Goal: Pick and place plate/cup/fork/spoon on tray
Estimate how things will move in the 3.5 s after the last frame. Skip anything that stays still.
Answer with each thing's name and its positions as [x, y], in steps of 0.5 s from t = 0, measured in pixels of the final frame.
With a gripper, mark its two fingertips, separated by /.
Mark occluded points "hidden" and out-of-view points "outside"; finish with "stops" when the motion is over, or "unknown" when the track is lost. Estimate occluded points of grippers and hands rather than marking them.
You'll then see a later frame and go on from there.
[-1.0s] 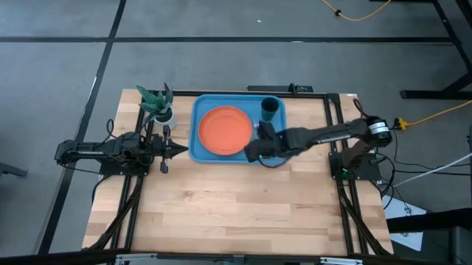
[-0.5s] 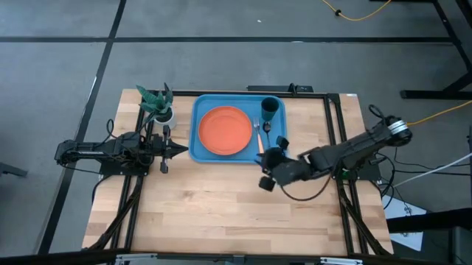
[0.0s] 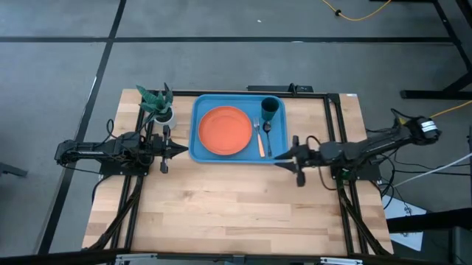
robot's right gripper: [273, 165]/[272, 160] [287, 162]/[287, 158] [288, 162]/[287, 158] [295, 153]/[294, 148] [294, 155]/[294, 150] [299, 151]/[298, 146] stops

